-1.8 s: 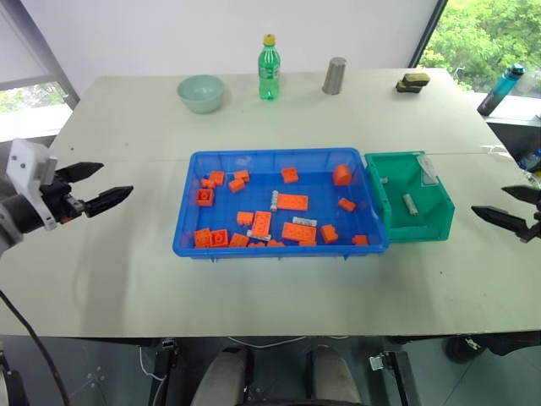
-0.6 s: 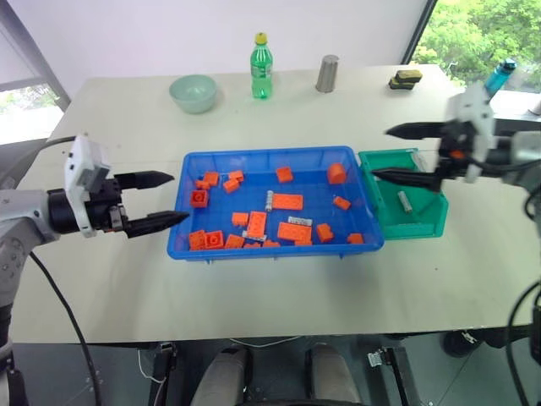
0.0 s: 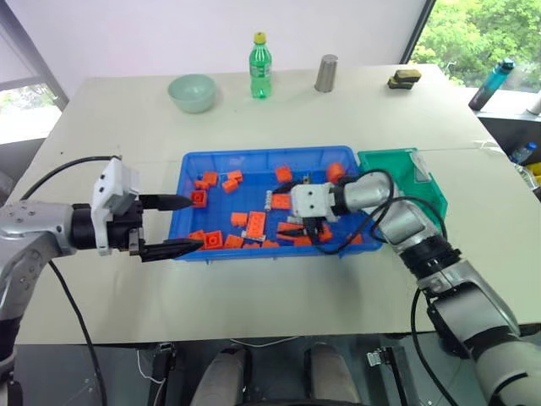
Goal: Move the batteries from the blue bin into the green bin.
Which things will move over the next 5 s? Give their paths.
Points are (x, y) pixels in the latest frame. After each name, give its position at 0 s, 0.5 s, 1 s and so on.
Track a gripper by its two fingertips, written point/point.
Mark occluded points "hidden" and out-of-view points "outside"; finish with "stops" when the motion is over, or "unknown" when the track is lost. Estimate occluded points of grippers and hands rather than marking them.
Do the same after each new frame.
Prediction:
grey battery: (254, 236) (237, 234) (236, 234) (235, 234) (235, 234) (233, 234) (231, 234) (232, 234) (232, 234) (231, 228) (309, 208)
long orange brick: (255, 224) (241, 221) (240, 220) (240, 220) (239, 220) (230, 212) (226, 194) (236, 195) (235, 194) (236, 194) (240, 193)
long orange brick: (292, 232) (265, 226) (265, 222) (265, 217) (265, 214) hidden (260, 210) (263, 211) (264, 211) hidden hidden
small orange brick: (239, 218) (227, 217) (226, 217) (226, 217) (224, 217) (217, 213) (212, 213) (212, 213) (213, 213) (214, 213) (217, 212)
left gripper: (194, 201)/(205, 243) (195, 199)/(208, 239) (197, 194)/(209, 235) (198, 190)/(210, 230) (198, 190)/(210, 230) (190, 206)/(201, 243) (190, 212)/(202, 247) (195, 222)/(205, 259) (197, 222)/(206, 260) (199, 218)/(209, 257) (205, 206)/(219, 243)
right gripper: (272, 192)/(276, 233) (243, 197)/(249, 233) (245, 198)/(251, 230) (247, 199)/(252, 228) (246, 203)/(250, 229) (230, 206)/(233, 219) (221, 190)/(219, 200) (230, 189)/(227, 215) (243, 221)/(240, 245) (237, 223)/(236, 231) (316, 202)/(310, 210)

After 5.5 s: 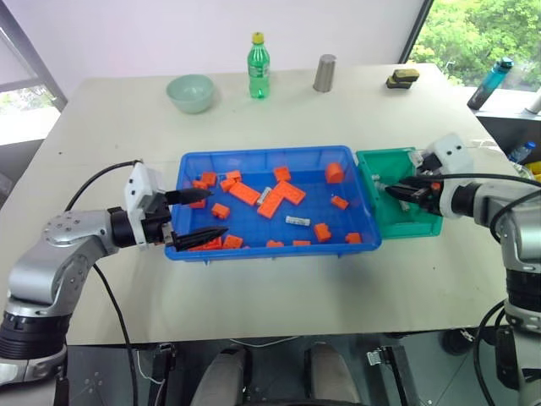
grey battery: (387, 188) hidden (387, 199) (387, 199) (387, 199) hidden (387, 199) (388, 199) (392, 201) (393, 201) hidden
grey battery: (264, 195) (264, 196) (260, 196) (259, 196) (259, 195) (259, 195) (259, 195) (277, 185) (322, 160) hidden (401, 222)
long orange brick: (290, 192) (290, 193) hidden hidden hidden (296, 190) hidden hidden (302, 191) stops
long orange brick: (270, 204) (270, 204) (268, 204) (269, 203) (271, 200) (282, 199) (287, 200) (285, 201) (289, 201) stops
left gripper: (212, 193)/(229, 228) (203, 195)/(223, 230) (202, 196)/(223, 231) (203, 195)/(225, 230) (204, 189)/(226, 225) (207, 183)/(228, 217) (207, 183)/(229, 217) (210, 189)/(231, 223) (223, 197)/(242, 232) (236, 196)/(253, 231) (239, 194)/(257, 230)
right gripper: (396, 181)/(385, 189) (334, 163)/(310, 184) (268, 176)/(253, 201) (256, 188)/(246, 208) (261, 190)/(250, 205) (277, 187)/(265, 202) (271, 183)/(258, 203) (279, 176)/(268, 198) (325, 152)/(308, 170) (381, 161)/(352, 178) (367, 168)/(339, 192)

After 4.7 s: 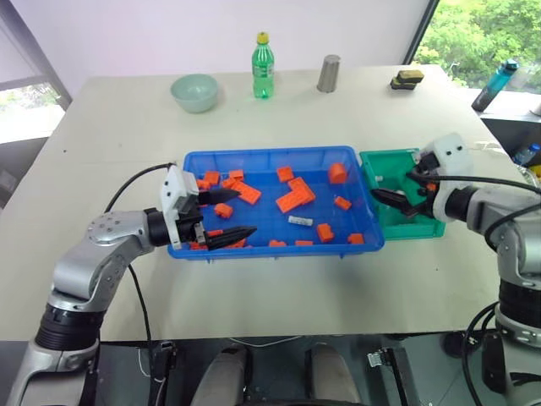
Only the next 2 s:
grey battery: (300, 221) (302, 221) (304, 216) (306, 211) (391, 196)
left gripper: (241, 193)/(258, 228) (238, 195)/(256, 232) (239, 195)/(257, 232) (242, 195)/(259, 233) (253, 191)/(265, 230)
right gripper: (406, 174)/(370, 191) (341, 164)/(318, 192) (319, 189)/(307, 209) (307, 206)/(303, 215) (401, 170)/(380, 179)

